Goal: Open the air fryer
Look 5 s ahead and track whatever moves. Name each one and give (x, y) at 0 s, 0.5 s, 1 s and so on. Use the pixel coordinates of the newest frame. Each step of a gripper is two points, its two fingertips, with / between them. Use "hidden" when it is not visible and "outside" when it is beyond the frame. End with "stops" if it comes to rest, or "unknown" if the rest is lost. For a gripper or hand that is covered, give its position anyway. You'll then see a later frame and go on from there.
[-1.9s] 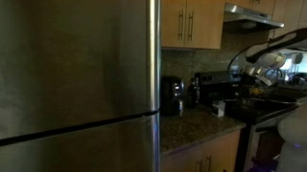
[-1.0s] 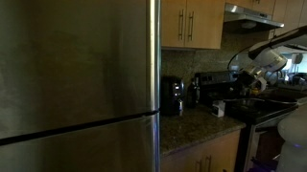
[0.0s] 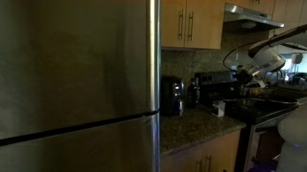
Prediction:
gripper: (225, 93)/(228, 93) (216, 86)/(218, 88) (198, 81)/(199, 83) (196, 89)/(197, 91) (194, 111)/(194, 114) (192, 106)/(190, 107) (191, 97)/(186, 99) (190, 99)/(186, 100) (189, 102)/(186, 102) (190, 103)/(187, 104) (189, 99)/(186, 100)

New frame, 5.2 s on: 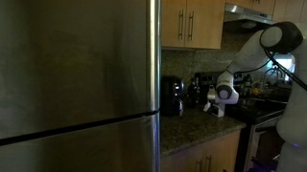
gripper: (188, 95)/(185, 96) (188, 88)/(185, 91) (192, 95)/(189, 98) (189, 101)/(189, 101) (189, 100)/(189, 100) (195, 103)/(196, 106) (193, 95)/(193, 100) (194, 98)/(193, 102) (182, 90)/(180, 92) (190, 94)/(187, 94) (198, 106)/(196, 105)

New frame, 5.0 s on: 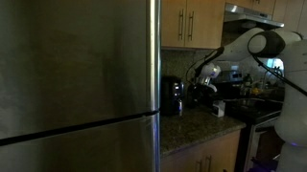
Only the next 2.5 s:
gripper: (198, 106)/(196, 105) (194, 109)/(191, 110) (187, 109)/(183, 111) (186, 97)/(182, 100) stops

